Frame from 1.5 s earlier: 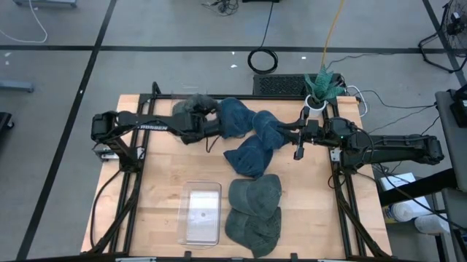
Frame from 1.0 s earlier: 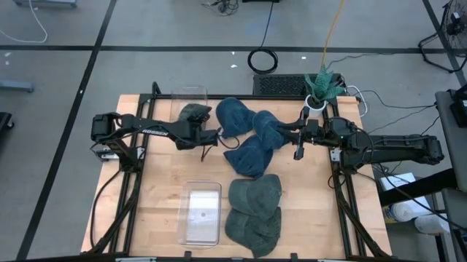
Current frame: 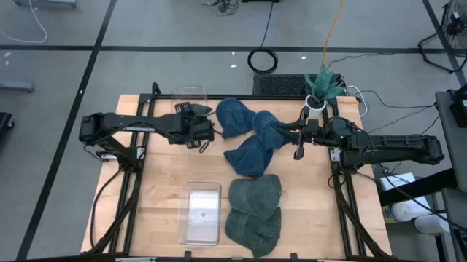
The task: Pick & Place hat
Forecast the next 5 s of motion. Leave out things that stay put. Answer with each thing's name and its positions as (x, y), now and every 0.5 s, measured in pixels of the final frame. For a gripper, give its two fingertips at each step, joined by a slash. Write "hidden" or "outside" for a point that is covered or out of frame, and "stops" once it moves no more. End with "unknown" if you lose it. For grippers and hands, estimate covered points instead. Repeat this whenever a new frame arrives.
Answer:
dark green cap: (194, 116) (193, 118) (191, 120) (191, 120) (191, 120) (190, 120) (184, 120) (183, 122) (184, 125) stops
clear plastic container: (189, 111) (188, 112) (188, 114) (188, 114) (188, 114) (186, 115) (179, 117) (178, 119) (180, 121) stops
robot's left gripper: (190, 114)/(193, 125) (190, 115)/(193, 121) (194, 124)/(194, 124) (192, 128)/(192, 129) (189, 114)/(189, 114) (190, 120)/(190, 120) (178, 115)/(178, 115) (181, 116)/(181, 116) (184, 104)/(184, 105) (187, 118)/(187, 118) (183, 108)/(183, 108)

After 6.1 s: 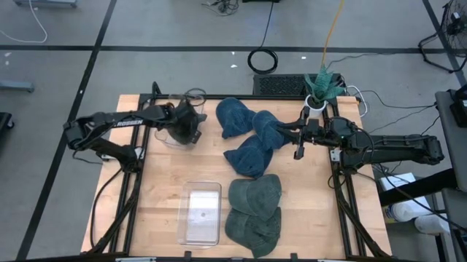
dark green cap: (255, 196) (255, 196) (255, 196) (255, 196) (255, 196) (255, 196) (255, 196) (255, 196) (254, 196) (252, 195) (253, 174)
robot's left gripper: (189, 132)/(190, 132) (193, 118)/(193, 118) (194, 120)/(194, 121) (196, 109)/(197, 110) (193, 107)/(195, 116) (185, 102)/(189, 114) stops
robot's right gripper: (277, 128)/(277, 125) (277, 128)/(277, 125) (277, 128)/(277, 125) (276, 129)/(277, 126) (279, 177)/(276, 168) (284, 194)/(282, 183) (278, 198)/(277, 188) (280, 204)/(279, 193) (271, 195)/(270, 187) (266, 184)/(266, 184) (261, 161)/(261, 161)

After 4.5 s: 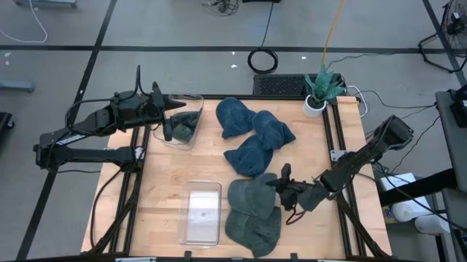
dark green cap: (252, 195) (253, 174) (248, 156) (245, 140) (249, 122) (250, 116) (251, 110) (253, 110) (253, 105) (248, 103) (243, 100)
robot's left gripper: (187, 103)/(191, 115) (187, 103)/(191, 115) (187, 103)/(191, 115) (187, 103)/(191, 115) (190, 98)/(194, 111) (211, 97)/(216, 106) (219, 104)/(221, 107) (231, 113)/(231, 114) (235, 118)/(234, 120) (236, 115)/(234, 117) (234, 109)/(232, 112)
robot's right gripper: (266, 184)/(266, 184) (261, 161)/(261, 161) (249, 141)/(249, 141) (247, 123)/(247, 123) (256, 108)/(256, 108) (256, 98)/(256, 98) (257, 92)/(257, 92) (256, 91)/(256, 91) (258, 85)/(258, 85) (255, 83)/(255, 83) (251, 81)/(251, 81)

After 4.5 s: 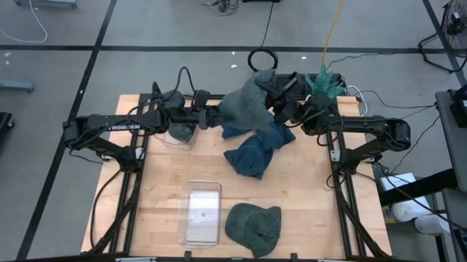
dark green cap: (248, 103) (243, 100) (239, 99) (237, 98) (234, 98) (230, 91) (225, 86) (211, 92) (186, 97) (184, 102) (182, 106)
robot's left gripper: (236, 115)/(234, 117) (234, 109)/(232, 112) (231, 106)/(228, 109) (229, 101)/(226, 103) (225, 102)/(225, 102) (220, 94)/(220, 94) (217, 91)/(217, 91) (201, 101)/(201, 101) (178, 104)/(178, 104) (169, 111)/(169, 111) (175, 115)/(176, 115)
robot's right gripper: (255, 83)/(255, 83) (251, 81)/(251, 81) (252, 79)/(252, 79) (251, 80)/(251, 80) (249, 82)/(249, 82) (243, 92)/(245, 89) (243, 109)/(248, 98) (246, 125)/(250, 114) (251, 123)/(255, 111) stops

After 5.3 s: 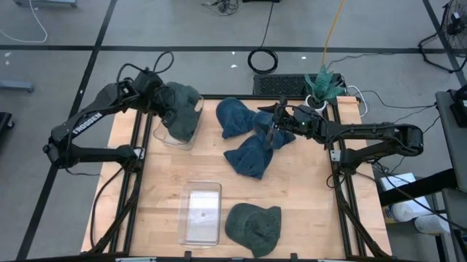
dark green cap: (181, 109) (180, 110) (179, 110) (181, 114) (184, 116) (184, 118) (182, 118) (180, 119) stops
robot's left gripper: (175, 110)/(176, 111) (173, 111)/(173, 111) (171, 113)/(172, 113) (177, 117)/(178, 118) (182, 119)/(182, 120) (185, 120)/(185, 120) (178, 119)/(181, 122) (166, 115)/(173, 123) (152, 109)/(160, 118) (144, 105)/(154, 112) (157, 111)/(162, 113)

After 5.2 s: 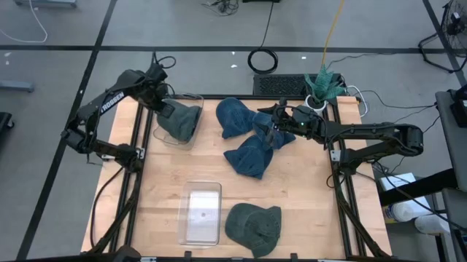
dark green cap: (179, 120) (183, 122) (184, 123) (186, 125) (186, 125) (186, 125) (187, 125) (188, 123) (204, 98) (209, 114) (195, 114)
clear plastic container: (179, 122) (184, 123) (186, 124) (188, 124) (189, 124) (189, 124) (189, 124) (189, 124) (193, 121) (193, 121) (185, 119)
robot's left gripper: (159, 112)/(163, 114) (165, 115)/(165, 115) (172, 112)/(172, 112) (175, 93)/(175, 93) (165, 97)/(167, 99) (164, 114)/(173, 118) (170, 120)/(175, 123) (175, 120)/(175, 120) (181, 100)/(181, 100) (189, 114)/(189, 114) (178, 118)/(178, 118)

